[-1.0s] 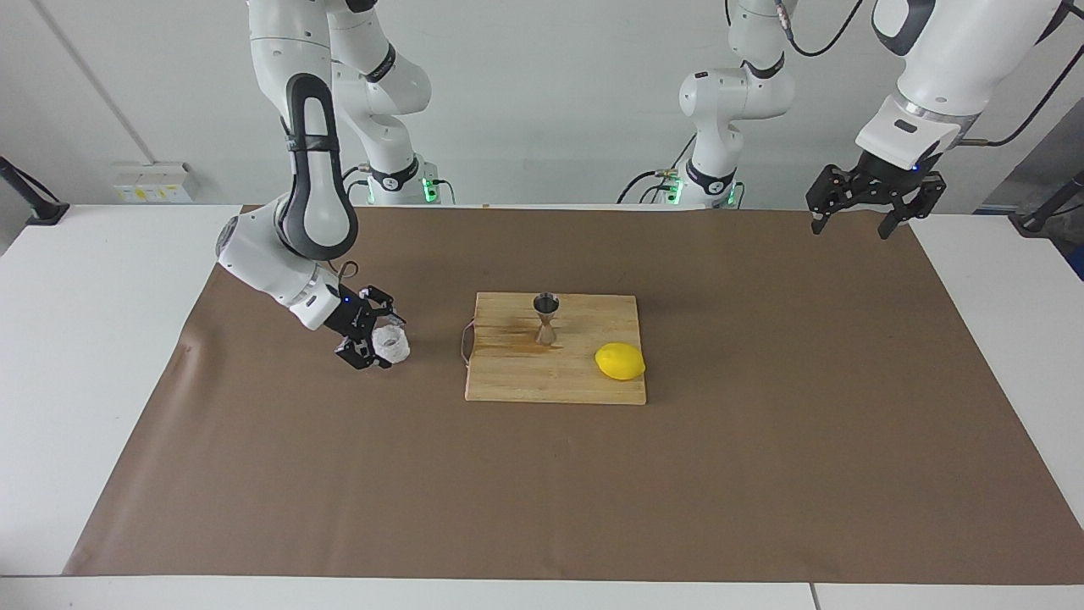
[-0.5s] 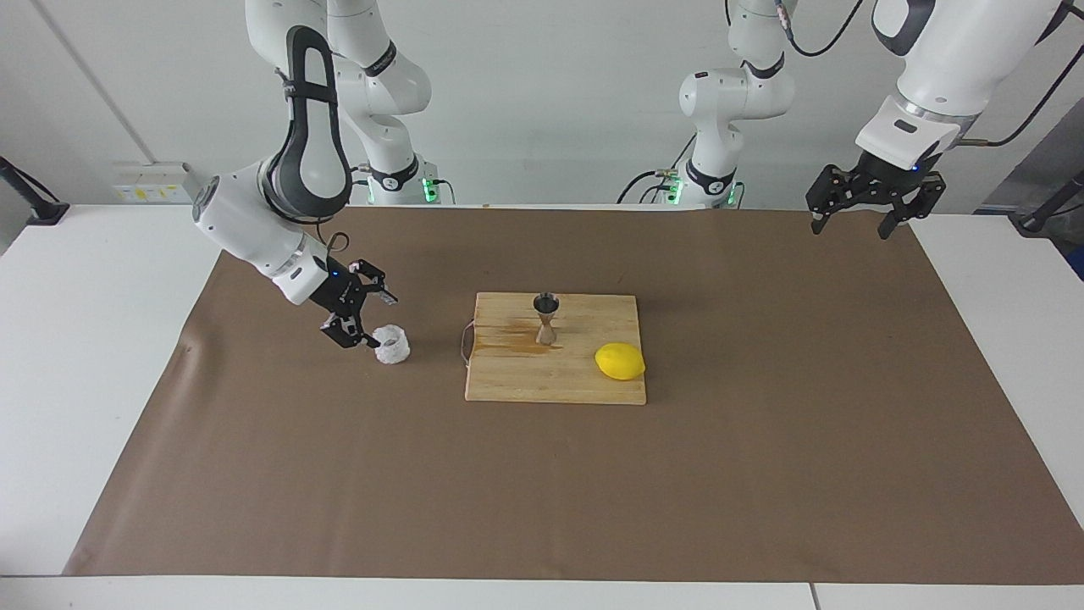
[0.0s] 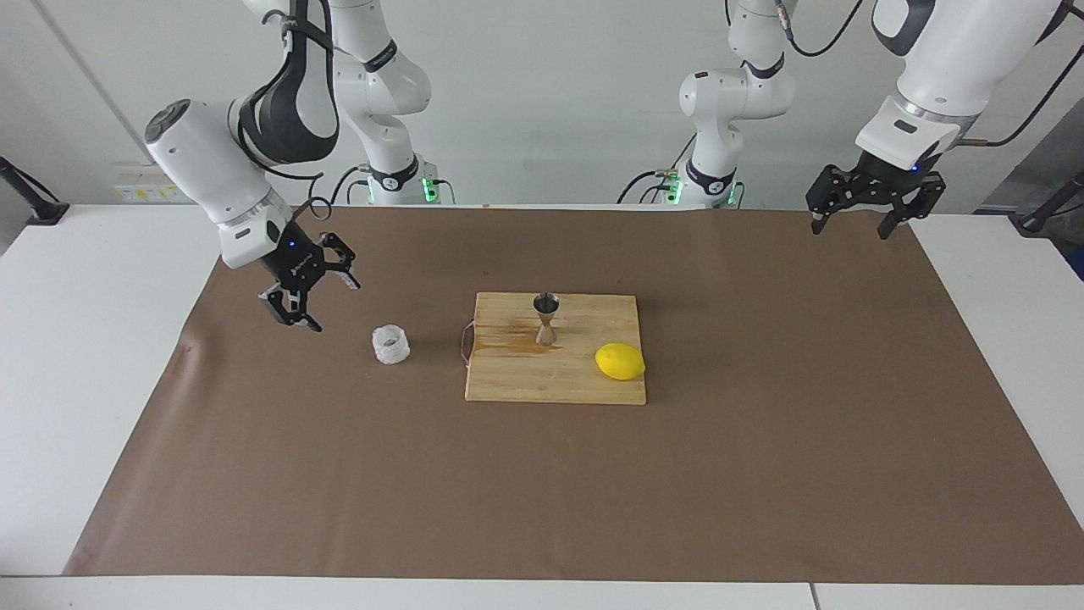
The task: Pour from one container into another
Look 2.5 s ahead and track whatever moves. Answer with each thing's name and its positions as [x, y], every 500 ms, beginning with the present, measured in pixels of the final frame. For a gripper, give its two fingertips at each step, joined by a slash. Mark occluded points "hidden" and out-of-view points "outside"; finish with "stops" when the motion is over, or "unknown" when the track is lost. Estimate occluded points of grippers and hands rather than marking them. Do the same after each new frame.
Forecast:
robot's right gripper: [319, 329]/[355, 290] [258, 307]/[315, 281] [237, 275]/[297, 272] [235, 244]/[292, 250] [234, 237]/[290, 244] [257, 231]/[314, 238]

